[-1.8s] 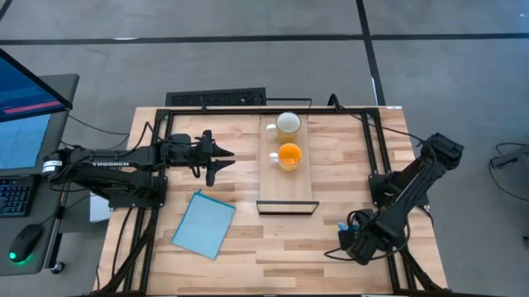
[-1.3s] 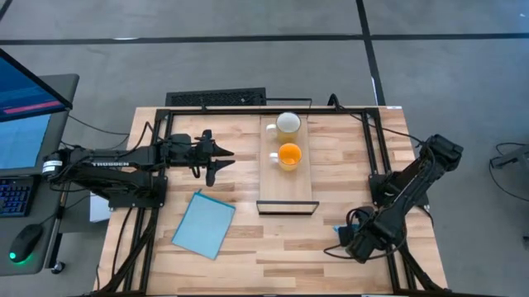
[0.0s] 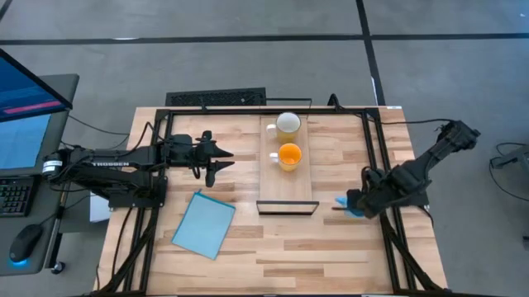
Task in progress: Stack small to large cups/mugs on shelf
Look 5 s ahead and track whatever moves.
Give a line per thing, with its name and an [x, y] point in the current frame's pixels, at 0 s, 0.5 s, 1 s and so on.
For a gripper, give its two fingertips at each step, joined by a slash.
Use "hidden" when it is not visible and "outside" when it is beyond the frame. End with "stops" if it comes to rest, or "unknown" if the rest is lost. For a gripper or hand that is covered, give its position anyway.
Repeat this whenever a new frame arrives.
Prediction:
blue mug: [353, 205] [337, 185] [313, 179] [297, 184] [293, 189] [290, 189] stops
robot's right gripper: [367, 206]/[369, 206] [348, 184]/[349, 184] [323, 176]/[324, 175] [305, 178]/[306, 178] [303, 186]/[304, 185] [301, 187]/[302, 187] [300, 187]/[303, 186] [297, 187]/[300, 186] stops

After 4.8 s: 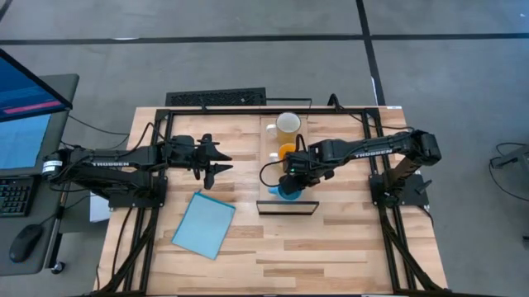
robot's left gripper: [232, 160]/[233, 166] [232, 160]/[233, 166] [232, 160]/[233, 166] [233, 155]/[235, 161] [233, 132]/[235, 138] [230, 135]/[233, 140] [221, 136]/[224, 140] [210, 135]/[213, 139] [194, 130]/[199, 133] [182, 128]/[187, 130] [183, 128]/[189, 131]
robot's right gripper: [295, 188]/[301, 186] [295, 190]/[302, 187] [295, 186]/[303, 183] [308, 150]/[314, 146] [328, 119]/[334, 111] [337, 133]/[340, 125] [342, 142]/[345, 134] [343, 141]/[347, 134] [348, 130]/[353, 125] [354, 125]/[360, 121] [354, 126]/[361, 122]

